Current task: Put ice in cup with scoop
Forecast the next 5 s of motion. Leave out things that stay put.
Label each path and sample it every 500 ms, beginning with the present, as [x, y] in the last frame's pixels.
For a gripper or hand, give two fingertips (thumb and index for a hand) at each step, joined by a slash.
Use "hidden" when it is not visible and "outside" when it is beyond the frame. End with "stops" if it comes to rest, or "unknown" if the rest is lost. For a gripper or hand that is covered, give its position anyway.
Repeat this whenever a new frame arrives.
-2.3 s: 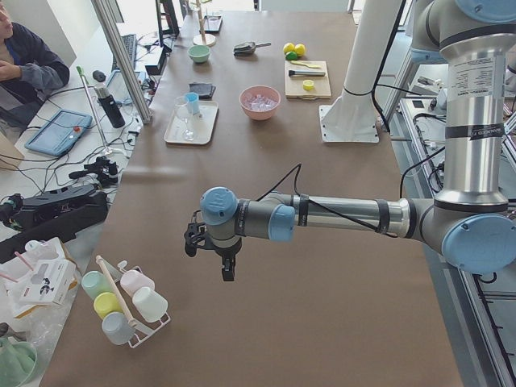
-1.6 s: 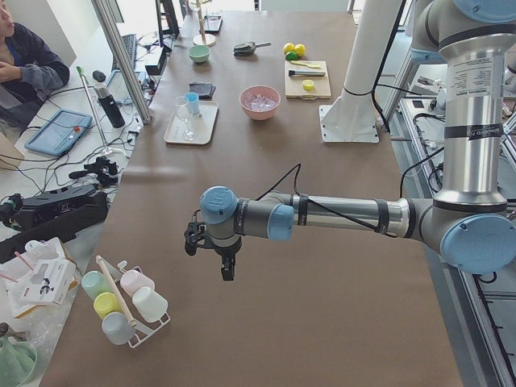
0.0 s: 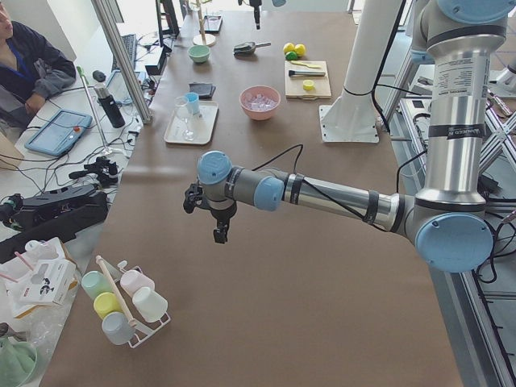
metal scoop: [248, 48] [248, 48] [248, 48] [248, 48] [247, 48] [247, 44] [242, 41] [233, 39] [244, 42] [254, 47] [252, 54]
person's hand: [27, 105]/[30, 114] [27, 105]/[30, 114] [27, 105]/[30, 114] [27, 105]/[30, 114] [27, 105]/[30, 114] [27, 105]/[30, 114] [22, 99]/[25, 108] [13, 88]/[16, 97] [7, 77]/[11, 85] [2, 67]/[6, 75] outside
robot's left gripper: [224, 240]/[231, 216] [220, 197]/[231, 177] [229, 167]/[244, 151] [234, 154]/[250, 140] [238, 147]/[255, 135] [241, 141]/[258, 132] [238, 130]/[255, 124] [241, 124]/[259, 121] [248, 122]/[265, 122] stops
robot's right gripper: [258, 31]/[258, 25] [263, 42]/[261, 35] [264, 48]/[263, 41] [265, 51]/[264, 44] [265, 51]/[264, 48] [264, 49]/[264, 47] [261, 41]/[261, 40] [250, 40]/[248, 38] [255, 40]/[252, 39] [261, 34]/[257, 34] [258, 36]/[254, 36]

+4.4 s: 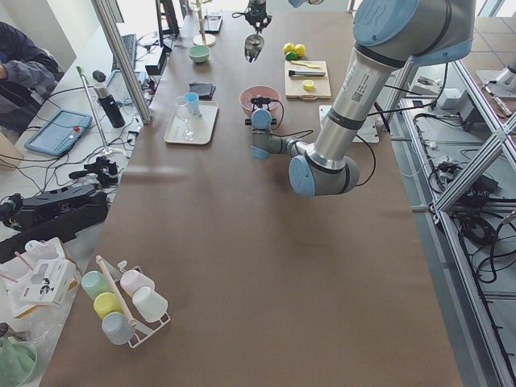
metal scoop: [254, 46] [252, 53] [252, 59] [255, 66] [259, 75] [257, 79] [257, 84] [256, 88] [257, 90] stops
robot's right gripper: [260, 34]/[257, 34] [259, 36]/[255, 36] [253, 39]/[249, 39] [257, 46]/[254, 46] [261, 52]/[257, 53] [260, 55]/[256, 55] [259, 59]/[255, 60] [259, 66]/[256, 66] [265, 76]/[261, 76] [267, 77]/[263, 77] [265, 82]/[261, 81]

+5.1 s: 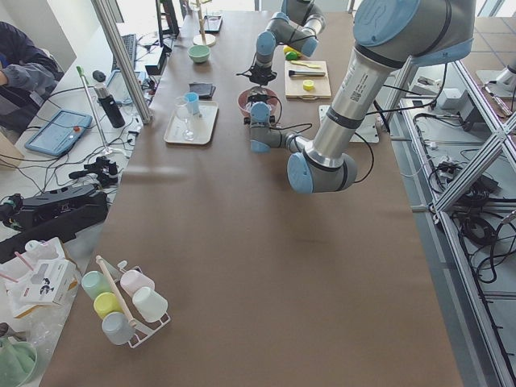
metal scoop: [258, 94] [257, 90] [256, 86] [251, 77] [240, 63] [231, 60] [223, 60] [215, 60] [211, 64] [207, 69] [204, 72]
robot's left gripper: [250, 122]/[267, 122] [249, 122]/[267, 121] [249, 122]/[267, 121] [249, 121]/[267, 120] [249, 120]/[266, 119] [248, 120]/[266, 119] [242, 123]/[259, 121] [237, 132]/[256, 129] [225, 153]/[244, 146] [220, 181]/[238, 169] [220, 228]/[234, 210]
robot's right gripper: [265, 83]/[261, 82] [264, 85]/[261, 84] [266, 81]/[263, 80] [262, 71]/[258, 70] [252, 63]/[249, 61] [249, 57]/[245, 55] [242, 57]/[239, 55] [235, 60]/[233, 58] [229, 63]/[227, 61] [224, 67]/[222, 65] [225, 66]/[223, 64]

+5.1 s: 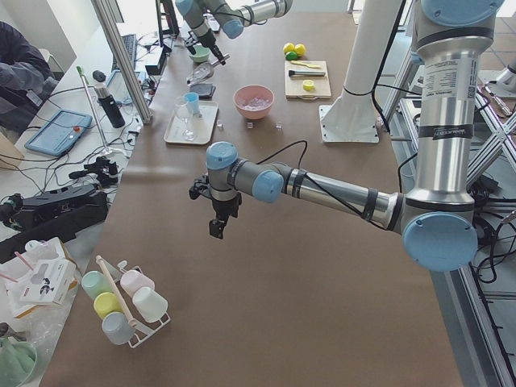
metal scoop: [204, 73] [203, 75] [203, 76] [202, 76] [203, 73] [210, 63] [219, 47] [229, 31] [237, 26] [243, 35] [249, 44]
robot's left gripper: [220, 236]/[234, 217] [232, 276]/[237, 248] [237, 294]/[238, 263] [240, 298]/[238, 268] stops
robot's right gripper: [225, 66]/[223, 64] [224, 67]/[222, 66] [222, 67]/[221, 65] [222, 66]/[220, 64] [223, 65]/[221, 63] [226, 54]/[224, 52] [239, 30]/[237, 28] [248, 22]/[247, 20] [257, 28]/[257, 26] [261, 38]/[261, 37] [266, 47]/[266, 45]

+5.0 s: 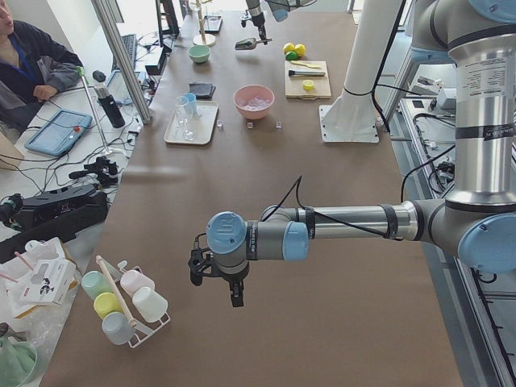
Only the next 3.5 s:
robot's right gripper: [266, 46]/[266, 45] [267, 48]/[267, 46] [266, 49]/[266, 43] [252, 36]/[252, 28] [249, 2]/outside outside stops

